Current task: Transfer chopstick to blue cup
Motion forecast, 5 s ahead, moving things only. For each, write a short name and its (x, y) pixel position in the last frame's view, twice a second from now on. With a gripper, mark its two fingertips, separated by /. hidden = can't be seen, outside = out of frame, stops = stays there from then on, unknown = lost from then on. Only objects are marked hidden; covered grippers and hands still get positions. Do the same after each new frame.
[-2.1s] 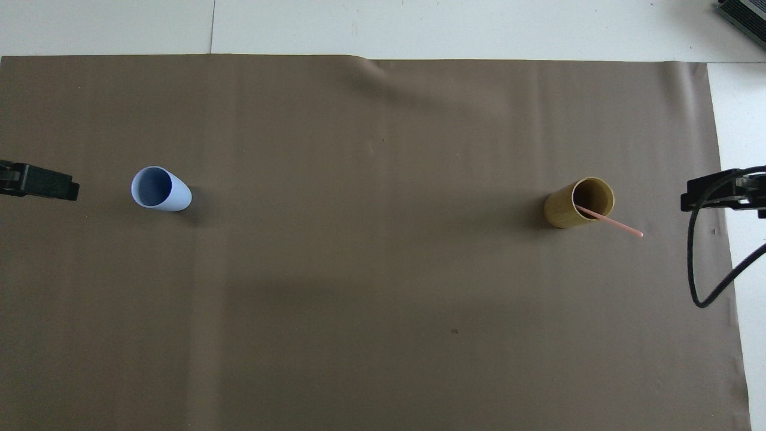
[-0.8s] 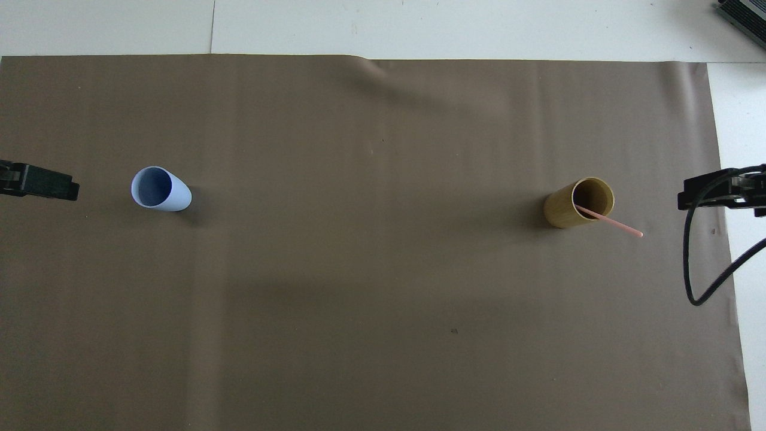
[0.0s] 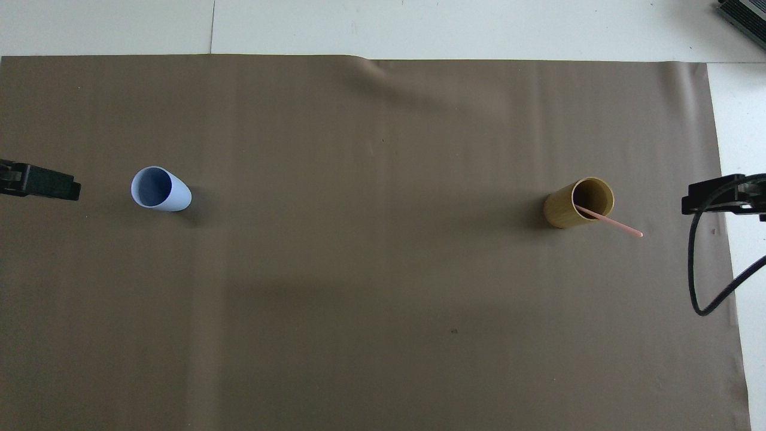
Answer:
pink chopstick: (602, 218) (602, 218) (602, 218) (602, 218) (602, 218) (602, 218) (604, 217) (611, 216) (620, 218) (656, 232) (642, 242)
left gripper: (80, 192)/(74, 190) (73, 193)/(67, 192) (61, 208)/(53, 206) (61, 209)/(52, 207) (61, 210)/(51, 207) (61, 210)/(51, 207) (63, 212)/(54, 210) (97, 204)/(92, 200) (113, 202)/(108, 199) (155, 191)/(147, 189) (166, 192)/(158, 189)
right gripper: (682, 206)/(689, 199) (645, 211)/(650, 205) (591, 212)/(596, 206) (610, 229)/(615, 220) (631, 239)/(637, 226) (635, 235)/(638, 230) (638, 233)/(640, 230) (648, 232)/(650, 229) (659, 234)/(662, 230) (709, 256)/(713, 251) (692, 267)/(695, 263)

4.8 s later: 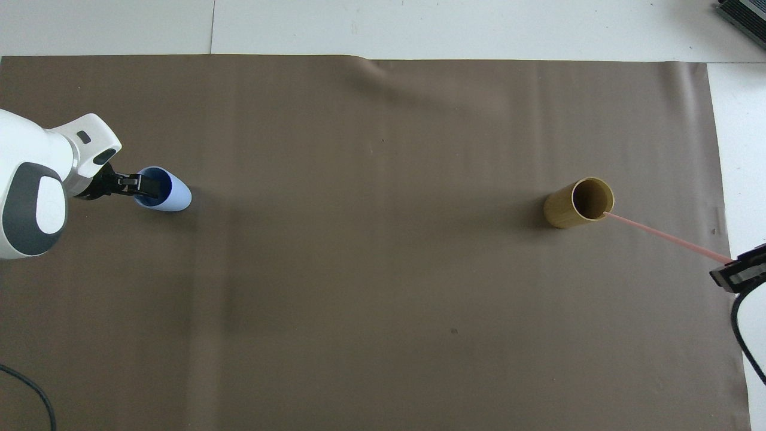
blue cup: (162, 189) (166, 190) (198, 197) (358, 248) (398, 266) stops
pink chopstick: (673, 238) (582, 248) (516, 260) (519, 260) (523, 261) (526, 273) (500, 290) (437, 305) (407, 302) hidden hidden
left gripper: (166, 192)/(157, 188) (166, 193)/(162, 192) (195, 196)/(190, 195) (362, 244)/(355, 242) (404, 263)/(398, 260) (387, 255)/(379, 254) (312, 242)/(304, 241) (154, 223)/(145, 221) (60, 211)/(48, 208) (54, 211)/(43, 208) (50, 214)/(40, 211)
right gripper: (730, 263)/(734, 259) (619, 275)/(622, 272) (535, 284)/(539, 280) (538, 283)/(542, 279) (542, 283)/(546, 279) (547, 297)/(550, 294) (519, 319)/(523, 315) (447, 336)/(452, 334) (410, 328)/(415, 327) (407, 318)/(412, 317) (404, 312)/(415, 311)

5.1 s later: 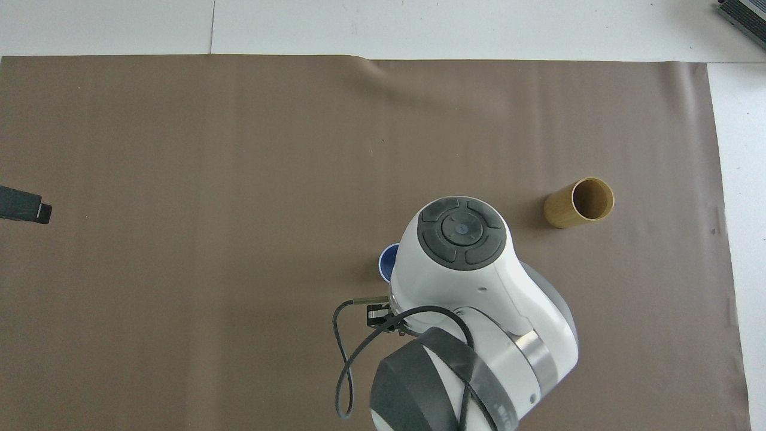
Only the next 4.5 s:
right gripper: (402, 312)/(416, 311) (407, 273)/(418, 271) (467, 225)/(475, 222) (519, 203)/(526, 197) (594, 203)/(601, 196) (658, 224)/(665, 219) (655, 227)/(662, 223) (695, 233)/(704, 226) (697, 217)/(705, 211) (682, 217)/(691, 211)

